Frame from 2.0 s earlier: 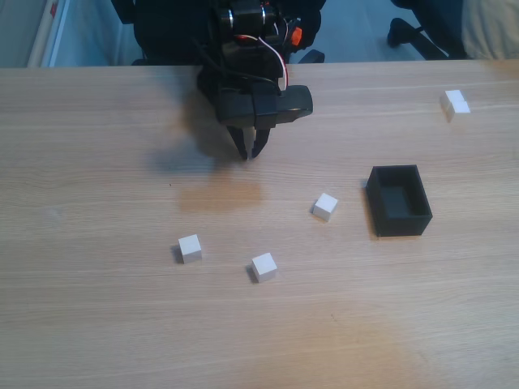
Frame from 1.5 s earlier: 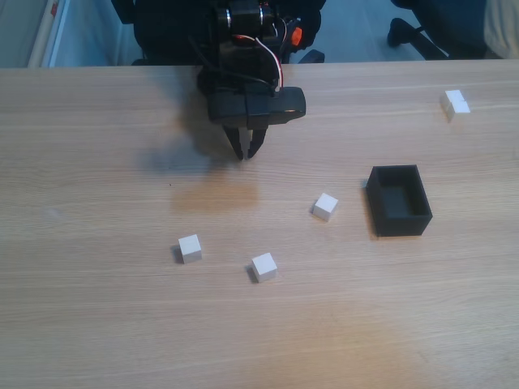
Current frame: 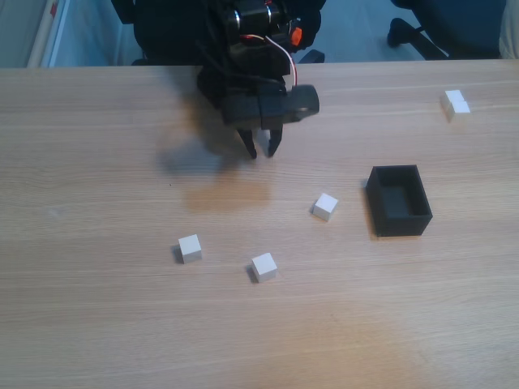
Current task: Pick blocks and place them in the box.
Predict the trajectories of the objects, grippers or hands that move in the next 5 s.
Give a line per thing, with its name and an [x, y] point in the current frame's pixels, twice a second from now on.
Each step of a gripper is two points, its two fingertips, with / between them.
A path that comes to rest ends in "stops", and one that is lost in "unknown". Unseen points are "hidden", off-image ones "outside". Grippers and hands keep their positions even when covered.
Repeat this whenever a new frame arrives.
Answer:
white cube: [325, 207] [325, 207] [325, 207] [325, 207] [324, 206] [320, 205] [343, 177] [389, 144] [399, 166] [393, 203] [392, 210]
gripper: [257, 158]/[265, 158] [281, 154]/[304, 153] [311, 174]/[337, 177] [317, 189]/[345, 198] [317, 201]/[343, 211] [315, 205]/[330, 211] [335, 184]/[344, 186] [390, 147]/[400, 146] [403, 161]/[413, 160] [393, 168]/[414, 166] [295, 179]/[305, 180]

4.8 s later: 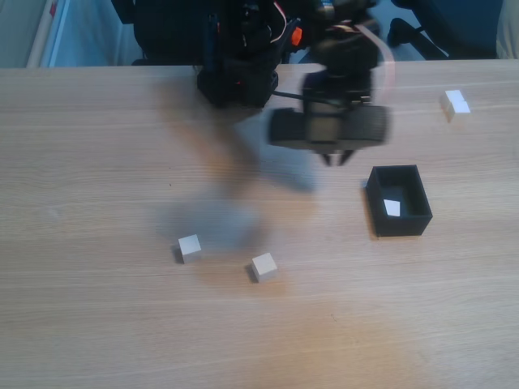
white cube: [264, 267] [264, 267] [264, 267] [264, 267] [264, 267] [263, 268] [262, 265] [285, 215] [351, 150] [398, 164] [397, 185]
gripper: [333, 167]/[334, 167] [272, 193]/[292, 193] [250, 204]/[270, 201] [235, 234]/[256, 231] [252, 258]/[283, 253] [242, 279]/[275, 275] [252, 278]/[270, 275] [268, 231]/[278, 229] [348, 146]/[357, 143] [400, 168]/[410, 165] [401, 173]/[430, 165]

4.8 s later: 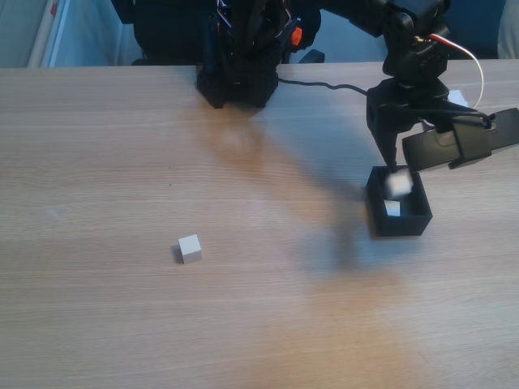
white cube: [398, 184] [395, 187] [392, 190] stops
white cube: [191, 249] [191, 249] [191, 249] [191, 249] [191, 249] [192, 248] [236, 220] [279, 191] [394, 152] [405, 183] [407, 207]
gripper: [401, 173]/[430, 166] [325, 176]/[326, 176] [227, 201]/[253, 201] [180, 234]/[209, 237] [178, 250]/[208, 252] [181, 258]/[209, 259] [182, 256]/[192, 256] [285, 201]/[296, 199] [393, 160]/[402, 156] [414, 177]/[431, 169] [360, 160]/[361, 160]

